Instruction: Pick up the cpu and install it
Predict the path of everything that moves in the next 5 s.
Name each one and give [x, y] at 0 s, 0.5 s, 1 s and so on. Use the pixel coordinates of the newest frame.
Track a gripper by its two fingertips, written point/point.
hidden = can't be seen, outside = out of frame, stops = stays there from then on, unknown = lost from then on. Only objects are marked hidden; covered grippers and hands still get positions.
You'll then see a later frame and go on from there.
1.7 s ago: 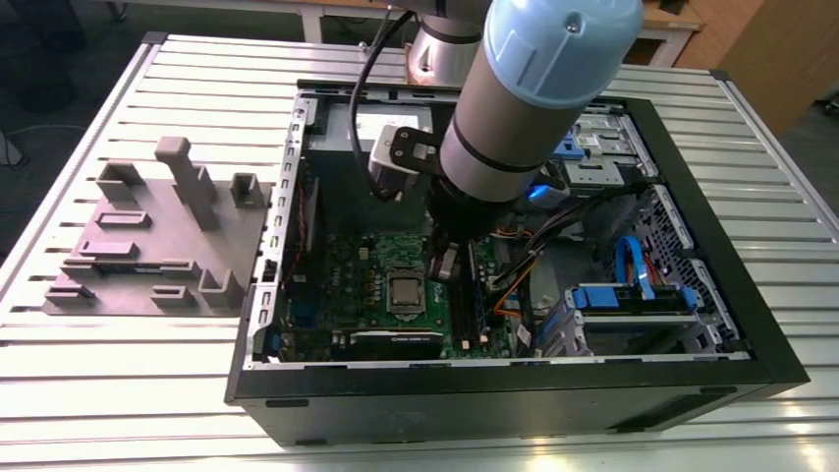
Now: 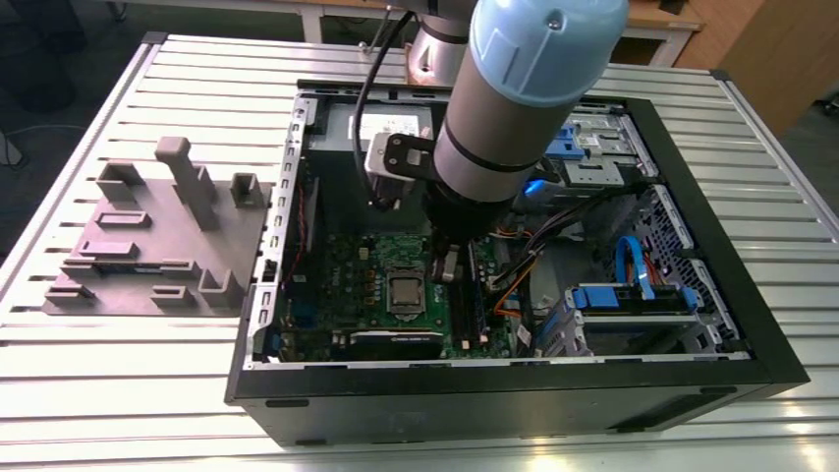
gripper: [439, 267]/[439, 268] [437, 268]/[437, 268] [435, 269]/[435, 269] [435, 269]/[435, 270] [435, 269]/[435, 270] [435, 272]/[435, 272] [438, 282]/[437, 282] [438, 283]/[438, 283] [438, 287]/[438, 288] stops

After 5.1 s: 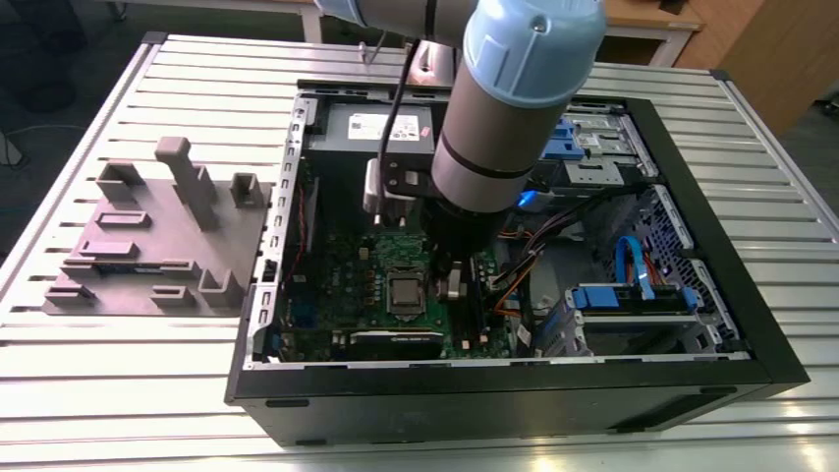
gripper: [438, 294]/[438, 294] [438, 297]/[438, 297] [437, 301]/[437, 302] [437, 305]/[437, 305] [437, 308]/[437, 308] [437, 310]/[437, 311] [437, 313]/[437, 313] [437, 314]/[437, 314] [440, 314]/[440, 314] stops

